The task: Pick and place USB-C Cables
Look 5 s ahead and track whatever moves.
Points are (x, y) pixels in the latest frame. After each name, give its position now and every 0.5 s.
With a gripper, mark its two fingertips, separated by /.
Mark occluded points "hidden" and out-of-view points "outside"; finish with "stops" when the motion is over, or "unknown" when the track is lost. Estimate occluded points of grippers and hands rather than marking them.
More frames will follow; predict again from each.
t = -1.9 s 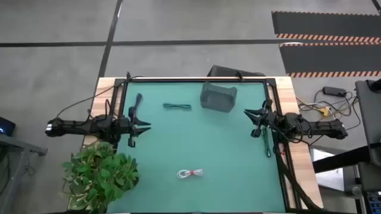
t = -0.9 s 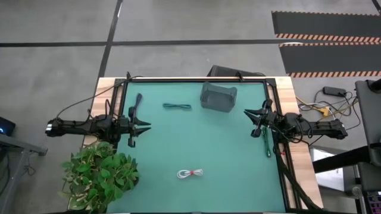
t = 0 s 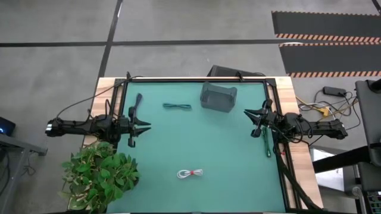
robot's left gripper: (151, 125)/(151, 128) (151, 125)/(151, 128) (151, 125)/(151, 128) (150, 125)/(150, 127) (149, 117)/(149, 119) (141, 102)/(142, 103) stops
robot's right gripper: (242, 113)/(242, 113) (242, 113)/(242, 113) (242, 113)/(242, 113) (242, 115)/(242, 115) (242, 115)/(242, 114) (245, 111)/(245, 110) (240, 110)/(241, 110) (228, 112)/(228, 112) (211, 113)/(211, 112) (193, 113)/(193, 113) (180, 104)/(180, 103)

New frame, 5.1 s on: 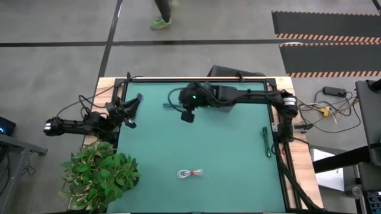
teal bundled cable: (177, 106) (177, 106) (177, 106) (177, 106) (177, 106) (177, 106) (176, 102) (176, 96) (180, 90) (186, 92) (205, 89)
robot's right gripper: (180, 101)/(180, 100) (178, 98)/(178, 97) (175, 103)/(175, 101) (176, 103)/(177, 98) (177, 107)/(178, 102) (177, 106)/(178, 105) (177, 102)/(177, 101) (177, 96)/(177, 96) (183, 91)/(183, 91) (190, 94)/(190, 93) (207, 91)/(207, 90)

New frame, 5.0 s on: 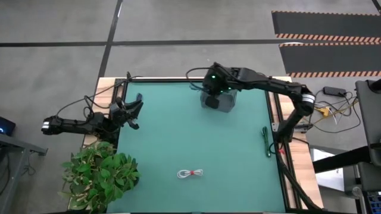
teal bundled cable: (205, 89) (217, 87) (218, 90) (219, 92) stops
robot's right gripper: (207, 91)/(207, 90) (216, 88)/(216, 88) (219, 91)/(219, 91) (219, 92)/(219, 91) (219, 91)/(219, 91) (219, 93)/(219, 93) (219, 93)/(219, 92) (220, 93)/(221, 90) (220, 93)/(222, 91) (212, 106)/(212, 104) (207, 114)/(207, 111)

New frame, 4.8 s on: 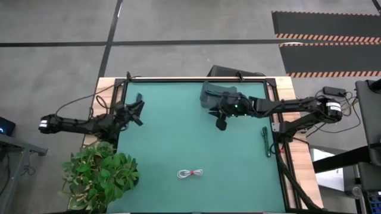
robot's left gripper: (143, 102)/(144, 103) (146, 101)/(148, 102) (139, 106)/(139, 106) (135, 109)/(135, 109) (134, 105)/(139, 107) (135, 107)/(140, 108) (135, 107)/(140, 108) (133, 107)/(137, 109) (140, 100)/(145, 102) (142, 93)/(147, 95) (143, 93)/(147, 96)
robot's right gripper: (208, 112)/(208, 110) (206, 112)/(207, 110) (205, 111)/(206, 109) (205, 111)/(206, 108) (205, 111)/(206, 108) (205, 111)/(206, 108) (205, 111)/(205, 107) (204, 117)/(204, 114) (207, 129)/(207, 127) (231, 135)/(233, 134) (259, 142)/(262, 142)

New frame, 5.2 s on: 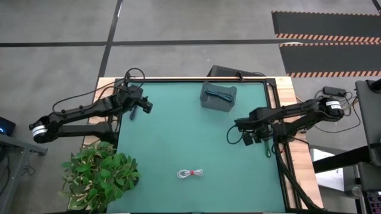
robot's right gripper: (261, 143)/(264, 142) (257, 140)/(263, 139) (250, 134)/(254, 133) (256, 135)/(260, 133) (257, 134)/(263, 132) (257, 135)/(262, 132) (232, 135)/(236, 133) (252, 132)/(256, 131) (256, 131)/(261, 130) (257, 135)/(264, 133) (258, 136)/(264, 134)

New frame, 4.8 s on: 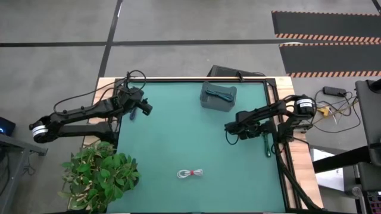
green bundled cable: (266, 142) (265, 142) (263, 141) (251, 136) (239, 132) (223, 135) (218, 134) (216, 119) (213, 102) (213, 97) (216, 96)
robot's right gripper: (258, 135)/(265, 134) (260, 134)/(265, 133) (260, 133)/(261, 133) (256, 134)/(257, 134) (238, 126)/(239, 126) (221, 135)/(221, 134) (218, 135)/(218, 135) (220, 126)/(220, 126) (214, 99)/(214, 99) (211, 88)/(211, 88) (214, 83)/(214, 83)

